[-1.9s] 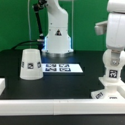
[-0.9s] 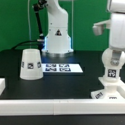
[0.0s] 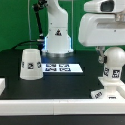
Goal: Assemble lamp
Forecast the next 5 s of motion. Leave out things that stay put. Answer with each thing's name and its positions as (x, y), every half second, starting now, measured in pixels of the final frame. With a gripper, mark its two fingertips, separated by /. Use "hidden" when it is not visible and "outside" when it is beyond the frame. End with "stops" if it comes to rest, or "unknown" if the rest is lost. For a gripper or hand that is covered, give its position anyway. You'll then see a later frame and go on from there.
white lamp bulb: (114, 64) (115, 64) (115, 63) (115, 63) (113, 64) (112, 64) (113, 64) (113, 64) (112, 64) (112, 64) (111, 64)
gripper: (106, 62)/outside (105, 61)/outside (105, 60)/outside (107, 60)/(124, 63) (105, 60)/outside (101, 60)/outside (102, 63)/outside (104, 63)/(122, 60) (111, 64)/(118, 59) (119, 67)/(113, 60) (117, 66)/(110, 61)

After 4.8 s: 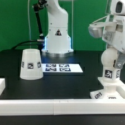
white lamp bulb: (112, 64) (110, 64) (109, 64) (109, 63) (109, 63) (109, 63) (107, 63) (106, 63) (106, 62) stops
white lamp base: (110, 92) (107, 92) (105, 92) (104, 91) (103, 91) (103, 91) (102, 91) (102, 91) (103, 90) stops
gripper: (118, 67)/(110, 60) (115, 66)/(110, 61) (107, 66)/(112, 61) (105, 64)/(118, 61) (102, 63)/(121, 62) (99, 62)/(121, 63) (97, 61)/(120, 64) (95, 61)/(122, 64) (94, 52)/(119, 53) (91, 52)/(115, 53) (66, 56)/(88, 57)

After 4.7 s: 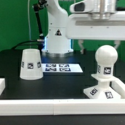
white lamp shade: (31, 65) (31, 65) (31, 65) (29, 65) (26, 64) (24, 64) (23, 64) (22, 65) (19, 65) (15, 65) (15, 65)
gripper: (86, 54)/(110, 55) (65, 56)/(87, 57) (52, 56)/(73, 57) (38, 52)/(58, 53) (38, 52)/(58, 53) (33, 48)/(53, 49) (33, 50)/(52, 50) (30, 50)/(49, 51) (26, 50)/(45, 51) (17, 50)/(37, 50) (14, 53)/(34, 53)

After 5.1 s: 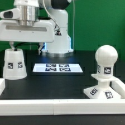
white lamp shade: (15, 65) (17, 65) (20, 64) (30, 65) (37, 62) (50, 52) (71, 40) (74, 38) (83, 43) (94, 49) (105, 55)
gripper: (16, 54)/(35, 55) (17, 56)/(36, 56) (26, 57)/(31, 57) (35, 59)/(37, 59) (48, 55)/(50, 55) (48, 52)/(50, 52) (75, 34)/(76, 34) (83, 28)/(84, 27) (98, 16)/(99, 15) (117, 27)/(119, 27) (117, 45)/(118, 45)

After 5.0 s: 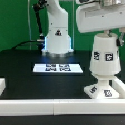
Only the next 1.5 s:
white lamp shade: (105, 55) (99, 60) (92, 62) (92, 62)
white lamp base: (103, 88) (97, 87) (91, 86) (91, 86)
gripper: (117, 45)/(118, 45) (114, 45)/(116, 45) (100, 41)/outside (110, 30)/outside

